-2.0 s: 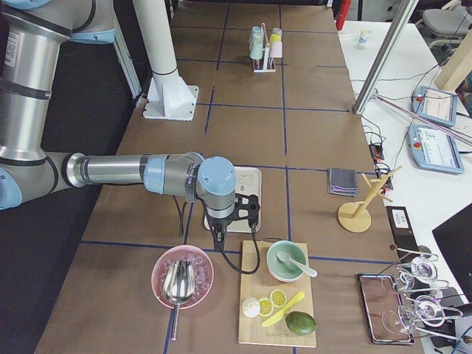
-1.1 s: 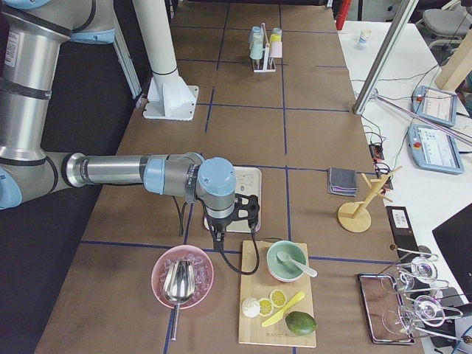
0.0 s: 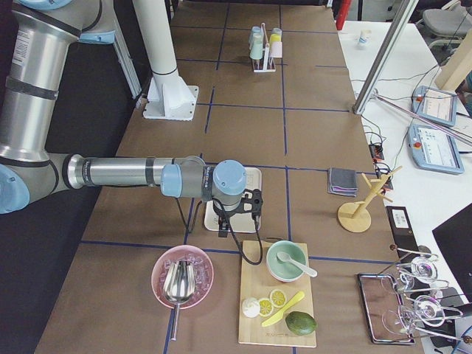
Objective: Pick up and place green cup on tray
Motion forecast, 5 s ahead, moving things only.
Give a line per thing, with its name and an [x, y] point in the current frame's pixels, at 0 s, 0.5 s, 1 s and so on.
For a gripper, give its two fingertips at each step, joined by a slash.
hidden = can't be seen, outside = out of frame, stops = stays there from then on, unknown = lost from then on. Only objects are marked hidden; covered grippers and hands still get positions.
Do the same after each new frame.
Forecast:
cream rectangular tray: [234, 199] [234, 199] [234, 199] [234, 199] [234, 199] [234, 199] [235, 198] [236, 196] [238, 194] [241, 180] [246, 154]
robot's right gripper: [225, 206]/[223, 231] [233, 213]/[230, 236] [231, 219]/[229, 240] [230, 222]/[228, 240] [234, 221]/[231, 239] [232, 222]/[229, 239] [230, 225]/[228, 239] [229, 229]/[228, 238] [229, 230]/[229, 232] [235, 202]/[235, 204] [249, 157]/[249, 158]

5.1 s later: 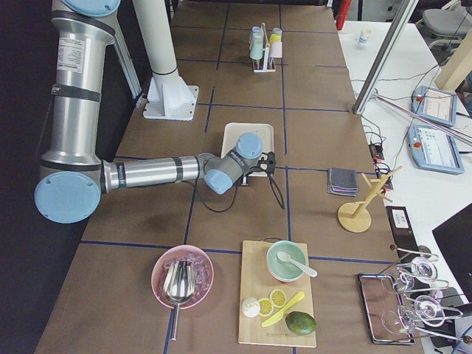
cream rectangular tray: [247, 149] [250, 118] [249, 105] [246, 105] stops
robot's left gripper: outside/[260, 1] outside/[261, 1] outside/[261, 1] outside/[262, 1] outside/[262, 3] outside/[263, 4] outside/[269, 4] [282, 3]/[270, 10] [273, 18]/[258, 26] [265, 25]/[251, 31] [262, 31]/[251, 32]
robot's right gripper: [250, 150]/[250, 151] [245, 126]/[245, 127] [241, 122]/[241, 123] [240, 123]/[240, 124] [241, 124]/[241, 125] [245, 120]/[244, 130] [252, 117]/[250, 134] [258, 123]/[255, 140] [263, 132]/[260, 150] [264, 145]/[261, 163] [265, 150]/[261, 168]

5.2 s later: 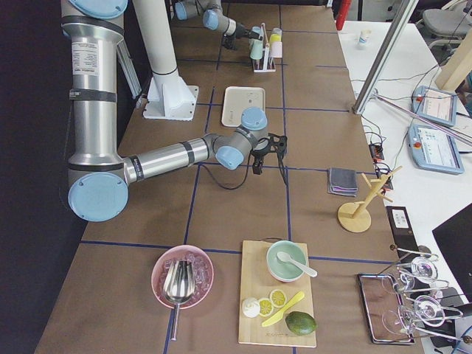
green cup: [257, 50] [257, 50] [257, 50] [257, 50] [257, 50] [257, 49] [257, 49] [257, 48] [258, 46] [259, 39] [258, 33]
robot's left gripper: [261, 37]/[251, 36] [259, 45]/[250, 40] [256, 51]/[248, 44] [258, 52]/[250, 46] [261, 51]/[252, 45] [262, 52]/[253, 46] [262, 52]/[253, 46] [262, 52]/[254, 46] [262, 51]/[256, 46] [263, 45]/[257, 42] [263, 36]/[257, 34]

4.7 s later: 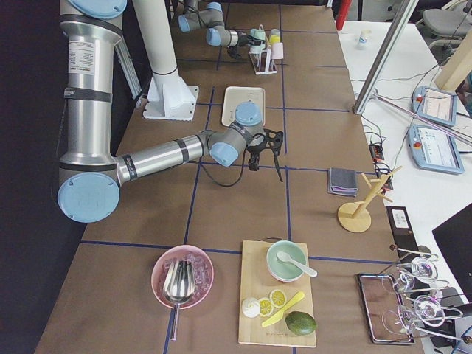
green cup: [259, 37] [258, 32] [256, 38] [254, 51] [254, 64] [254, 76] [253, 85] [252, 90] [250, 95] stops
robot's left gripper: [263, 42]/[257, 39] [263, 33]/[257, 32] [261, 34]/[254, 39] [260, 47]/[253, 57] [261, 62]/[254, 71] [260, 77]/[254, 84] [258, 84]/[251, 91] [256, 90]/[250, 96] [255, 95]/[248, 101] stops
robot's right gripper: [261, 149]/[257, 168] [261, 149]/[257, 168] [261, 149]/[257, 168] [261, 149]/[257, 168] [262, 150]/[258, 169] [266, 155]/[261, 176] [266, 160]/[262, 181] stops

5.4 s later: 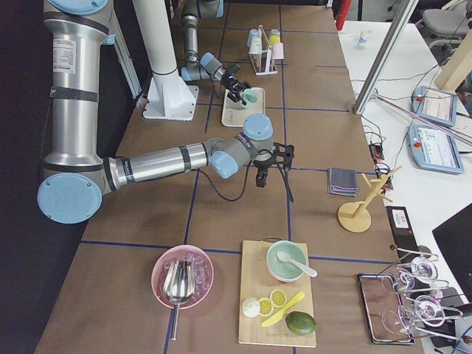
robot's left gripper: [253, 97]/[246, 104] [253, 97]/[246, 104] [254, 96]/[245, 104] [254, 92]/[243, 100] [254, 73]/[243, 82] [269, 52]/[259, 63] [287, 42]/[280, 55] [297, 32]/[292, 43] [289, 17]/[286, 25] outside/[276, 4] outside
robot's right gripper: [268, 163]/[264, 184] [268, 163]/[264, 184] [268, 163]/[264, 184] [268, 163]/[263, 183] [268, 163]/[263, 183] [269, 171]/[266, 192] [270, 180]/[268, 202] [269, 182]/[268, 205] [269, 184]/[267, 206] [264, 197]/[262, 221] [249, 211]/[248, 236]

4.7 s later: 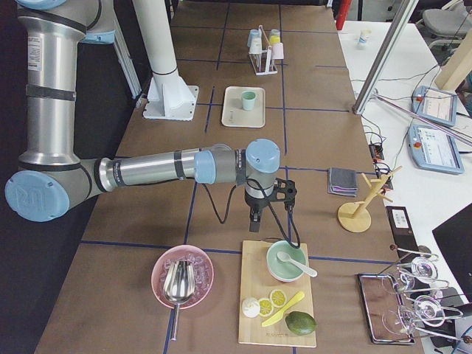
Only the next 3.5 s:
robot's right gripper: [259, 202]/[257, 226] [244, 214]/[244, 239] [241, 215]/[242, 240] [245, 213]/[246, 238] [248, 211]/[248, 237] [253, 211]/[253, 236] stops

